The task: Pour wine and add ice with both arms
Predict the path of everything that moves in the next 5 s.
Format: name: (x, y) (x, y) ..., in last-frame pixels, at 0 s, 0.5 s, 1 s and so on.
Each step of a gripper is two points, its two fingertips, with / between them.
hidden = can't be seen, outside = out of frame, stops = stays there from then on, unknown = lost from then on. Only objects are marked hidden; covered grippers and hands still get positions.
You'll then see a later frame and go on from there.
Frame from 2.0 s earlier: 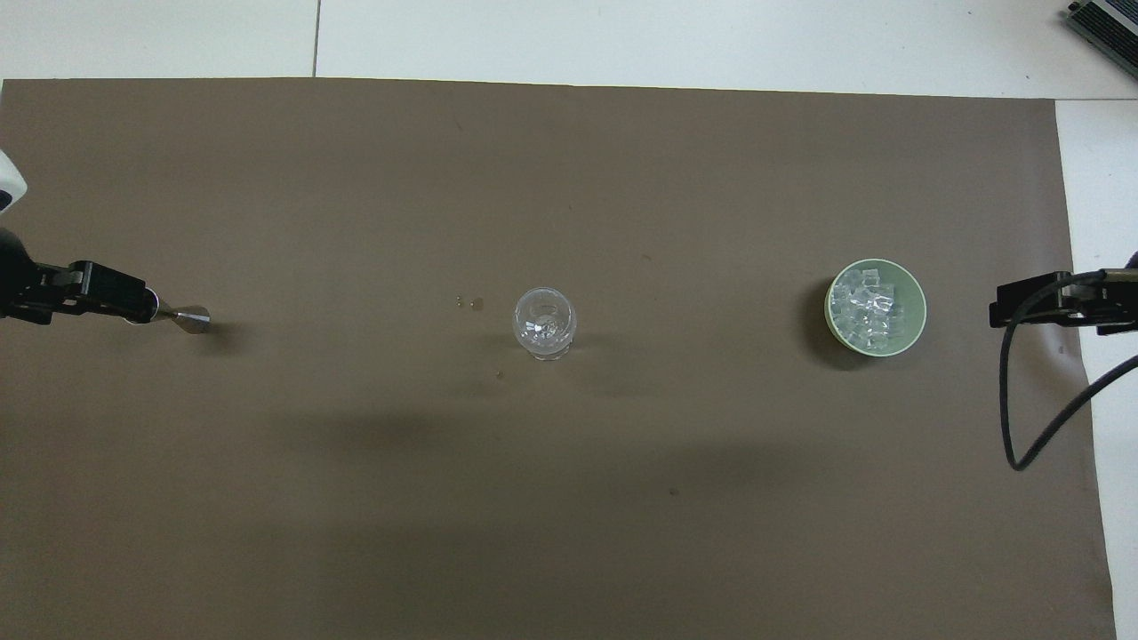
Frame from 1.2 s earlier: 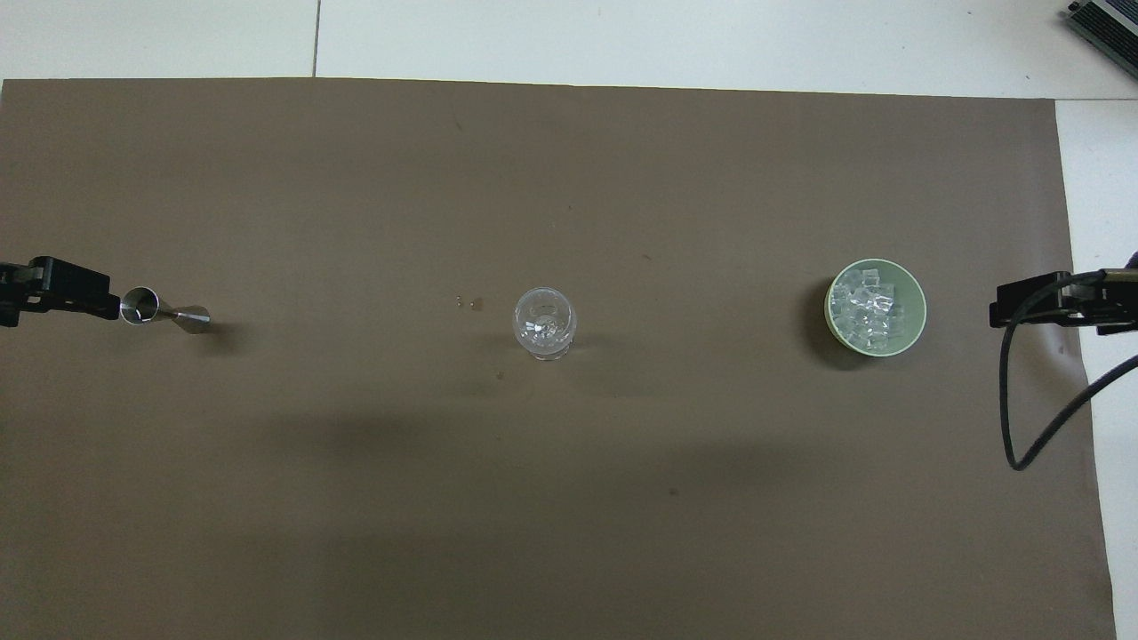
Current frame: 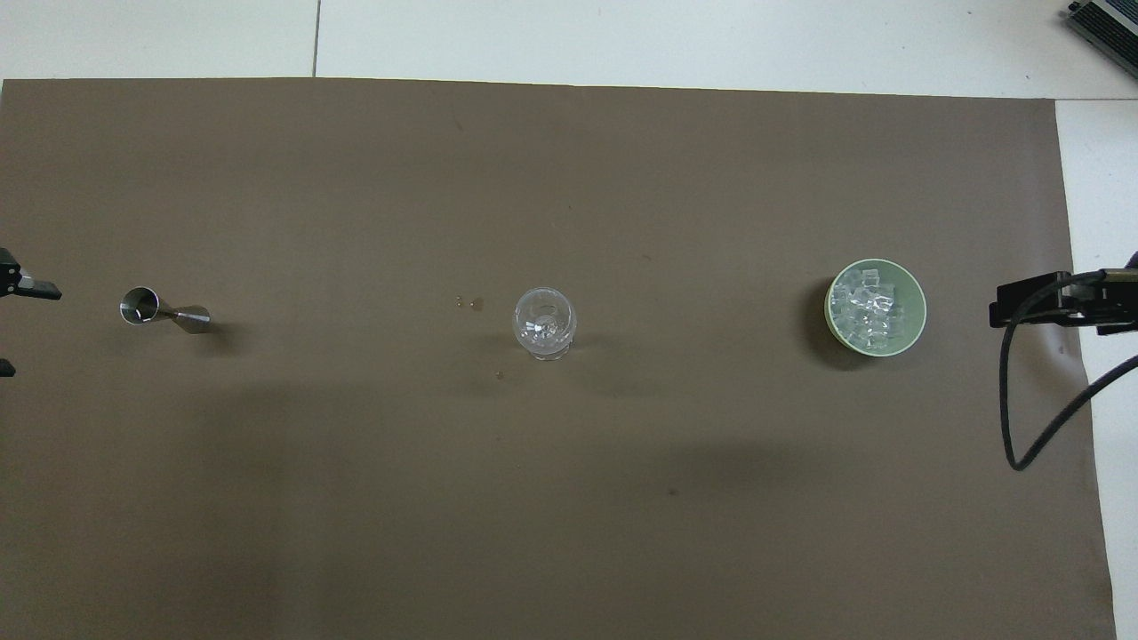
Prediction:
robot's left gripper: (51, 294)/(7, 364) (46, 292)/(35, 369) (42, 283)/(40, 362) (42, 281)/(42, 360) (29, 281)/(44, 360) (24, 280)/(48, 356) (43, 286)/(71, 355) (56, 293)/(84, 357) (72, 295)/(101, 356) (89, 300)/(117, 358) (105, 307)/(133, 360)

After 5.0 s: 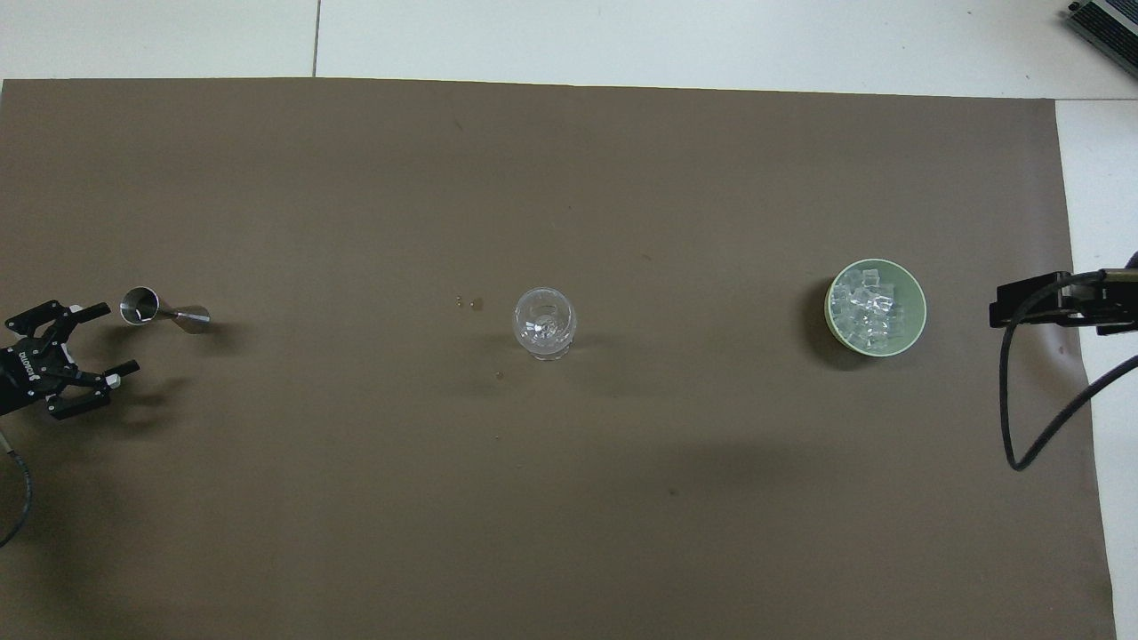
robot's left gripper: (107, 308)/(135, 360) (108, 304)/(135, 357) (117, 300)/(145, 353) (137, 298)/(165, 352) (141, 297)/(169, 350) (156, 295)/(182, 346) (162, 297)/(185, 341) (166, 296)/(187, 335) (171, 297)/(188, 328) (177, 303)/(185, 318) (179, 302)/(185, 314)

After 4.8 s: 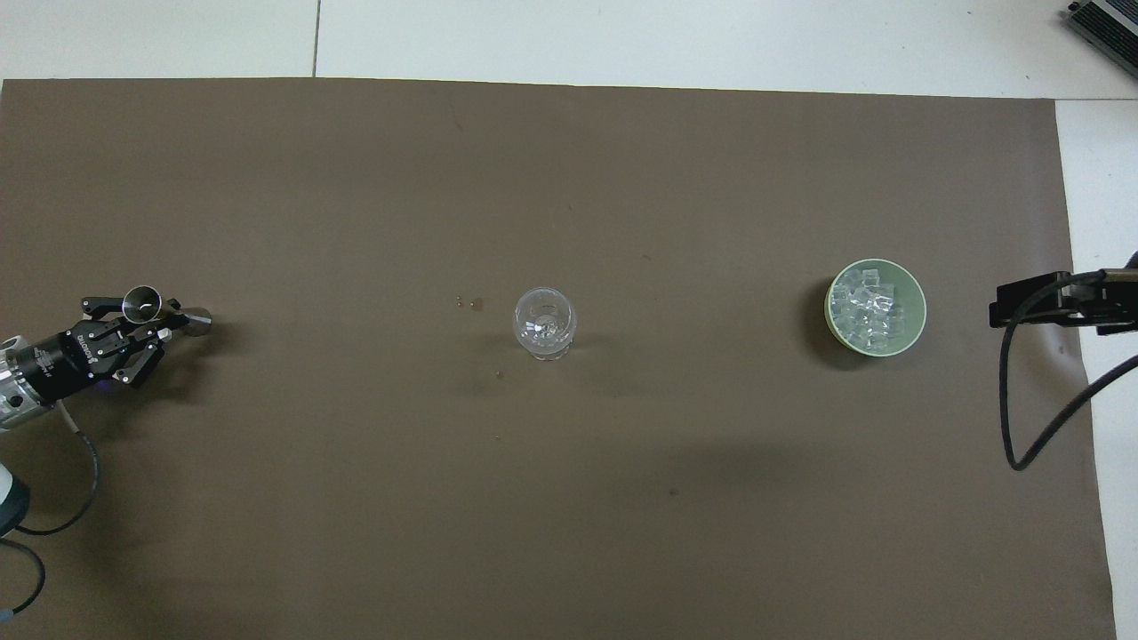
steel jigger: (167, 313) (180, 300) (240, 262) (325, 231) (385, 211) (424, 212) (465, 222) (478, 232) (491, 242) (494, 253) (490, 264)
robot's left gripper: (178, 303)/(184, 315) (188, 291)/(194, 303) (247, 252)/(253, 264) (335, 223)/(342, 236) (394, 202)/(401, 216) (424, 204)/(432, 219) (459, 211)/(467, 226) (478, 221)/(485, 237) (477, 221)/(483, 237) (479, 229)/(485, 245) (482, 246)/(487, 262)

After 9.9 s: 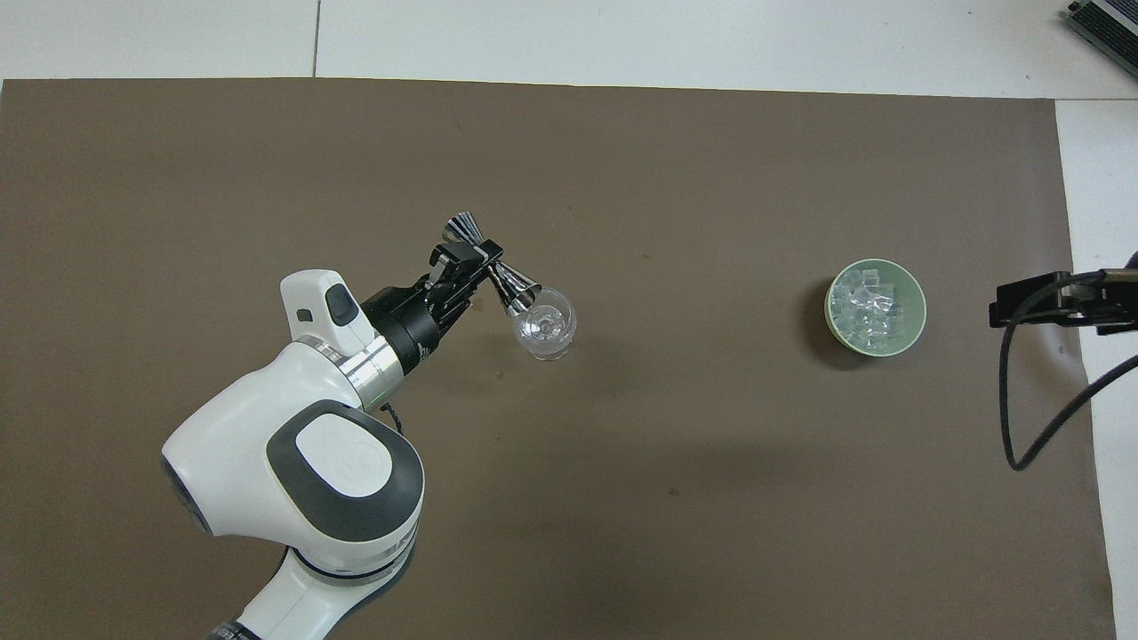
steel jigger: (496, 265) (498, 261) (509, 267) (510, 260) (510, 257) (510, 255) (504, 254) (367, 239) (233, 227) (173, 246) (164, 267)
robot's left gripper: (493, 244)/(490, 256) (496, 243)/(491, 253) (510, 249)/(504, 259) (513, 242)/(506, 251) (515, 240)/(507, 248) (516, 237)/(507, 244) (515, 236)/(507, 245) (404, 195)/(403, 208) (237, 201)/(244, 217) (179, 228)/(188, 245) (176, 249)/(185, 265)
robot's right gripper: (1100, 322)/(999, 315) (1096, 315)/(996, 308) (1098, 305)/(998, 297) (1097, 305)/(997, 297) (1094, 305)/(994, 298) (1094, 305)/(994, 298) (1089, 305)/(989, 298) (1082, 305)/(983, 299) (1039, 287)/(946, 286) (999, 266)/(916, 282) (944, 268)/(878, 299)

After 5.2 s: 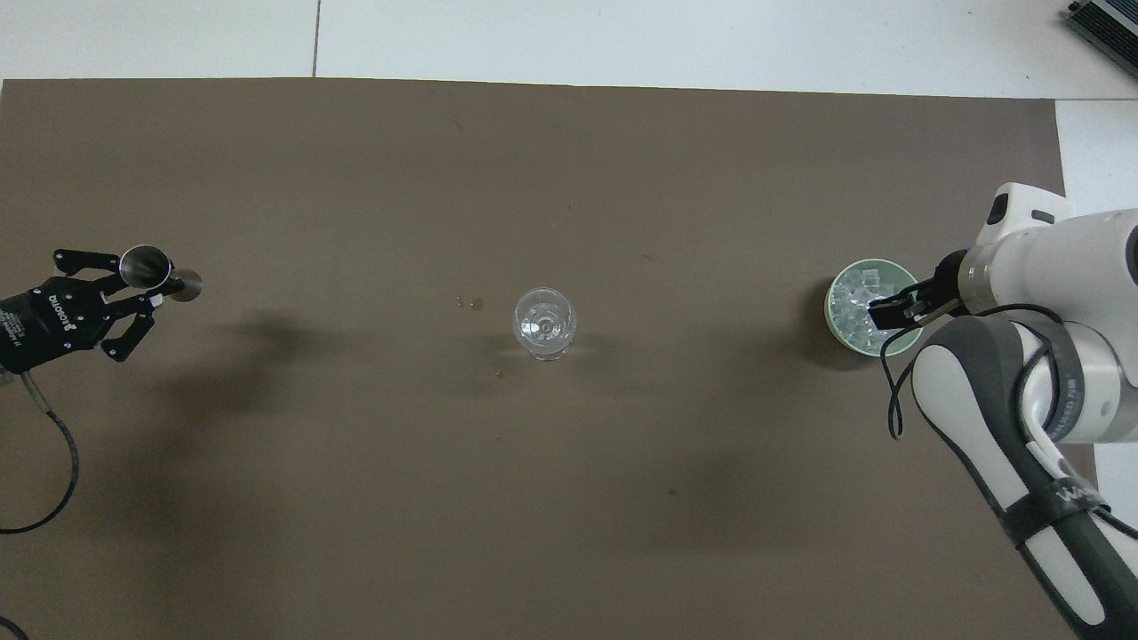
steel jigger: (160, 276) (178, 295) (192, 311) (198, 317) (199, 318) (198, 312) (202, 314) stops
clear ice cube: (875, 320) (875, 320) (875, 320) (875, 320) (875, 320) (875, 320) (875, 320) (877, 314) (890, 292) (868, 261) (776, 248)
robot's left gripper: (172, 264)/(180, 278) (190, 287)/(196, 300) (204, 304)/(210, 316) (209, 309)/(215, 322) (211, 312)/(217, 324) (207, 304)/(213, 316) (214, 305)/(219, 317) stops
robot's right gripper: (939, 274)/(877, 306) (910, 275)/(856, 309) (905, 277)/(854, 312) (896, 282)/(852, 313) (889, 288)/(858, 309) (893, 289)/(862, 309) (889, 294)/(866, 309) (888, 297)/(870, 308) (909, 278)/(888, 287) (898, 259)/(873, 262) (805, 247)/(777, 243)

